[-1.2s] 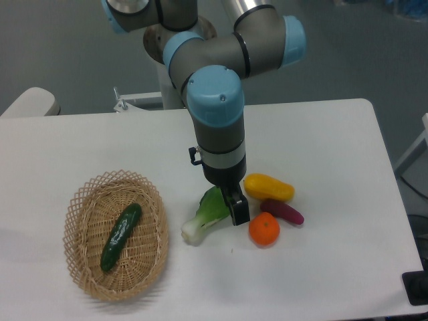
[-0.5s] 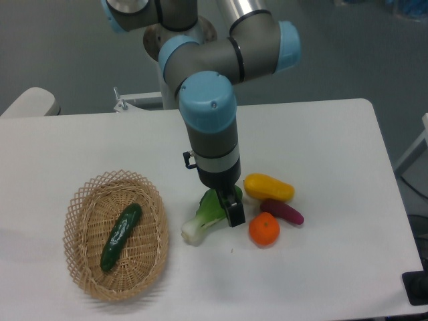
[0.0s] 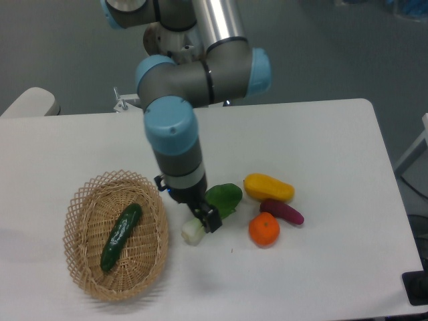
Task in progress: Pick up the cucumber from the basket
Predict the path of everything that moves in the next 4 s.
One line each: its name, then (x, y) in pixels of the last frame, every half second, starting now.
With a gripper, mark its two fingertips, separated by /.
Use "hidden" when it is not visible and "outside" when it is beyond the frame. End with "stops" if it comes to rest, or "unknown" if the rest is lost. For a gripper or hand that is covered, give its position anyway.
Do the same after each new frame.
dark green cucumber: (120, 237) (120, 237) (120, 237) (120, 237) (120, 237) (121, 237) (123, 236) (125, 235) (187, 221)
gripper: (208, 229)/(182, 202) (176, 229)/(143, 211) (149, 234)/(116, 220) (136, 236)/(105, 221) (135, 239)/(105, 223) (127, 237)/(115, 230) (121, 240)/(113, 235) (128, 236)/(120, 229) (185, 220)/(177, 213)

